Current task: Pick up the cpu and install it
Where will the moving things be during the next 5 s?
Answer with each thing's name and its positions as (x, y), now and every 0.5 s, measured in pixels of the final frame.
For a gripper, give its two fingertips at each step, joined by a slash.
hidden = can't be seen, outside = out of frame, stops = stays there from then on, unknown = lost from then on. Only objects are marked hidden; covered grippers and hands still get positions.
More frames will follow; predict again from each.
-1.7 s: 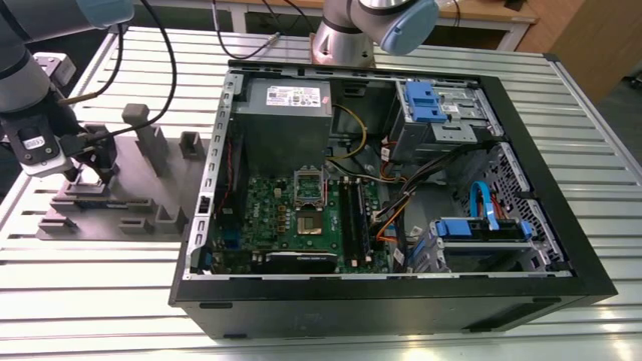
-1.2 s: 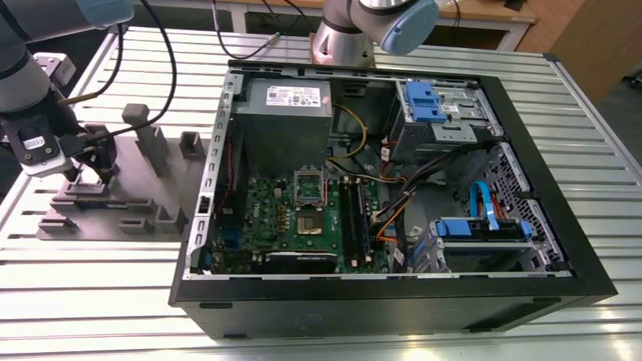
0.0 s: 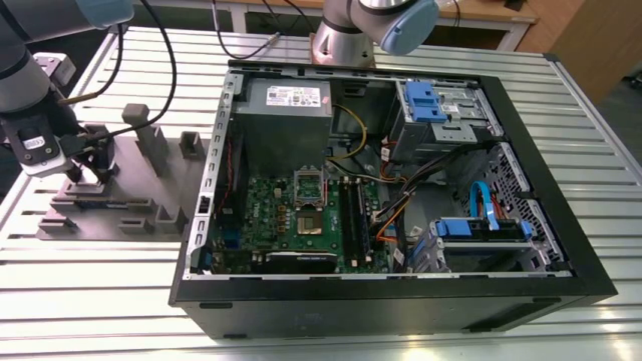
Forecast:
silver CPU chip: (89, 178) (88, 177) (86, 175) (84, 172) (83, 171) (81, 169) (81, 169) (81, 168) stops
gripper: (106, 183)/(82, 182) (105, 181)/(81, 181) (103, 179)/(79, 179) (101, 177)/(77, 176) (100, 175)/(75, 175) (99, 173)/(74, 173) (99, 173)/(74, 173) (98, 172)/(73, 172) (97, 171)/(72, 171) stops

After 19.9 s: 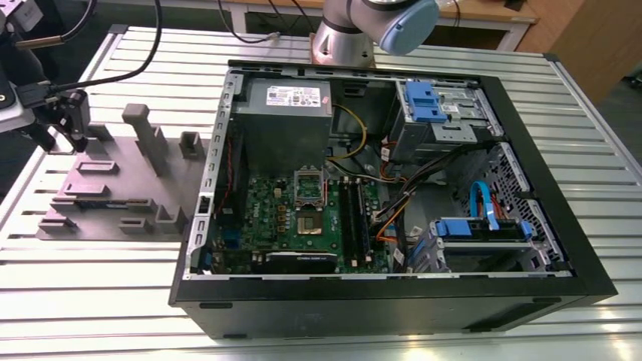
silver CPU chip: (63, 146) (63, 146) (62, 145) (61, 144) (60, 144) (60, 142) (59, 141) (58, 140) stops
gripper: (82, 152)/(55, 151) (81, 151)/(54, 150) (81, 150)/(53, 150) (80, 149)/(53, 149) (79, 149)/(52, 148) (79, 148)/(51, 147) (78, 147)/(50, 146) (77, 146)/(49, 145) stops

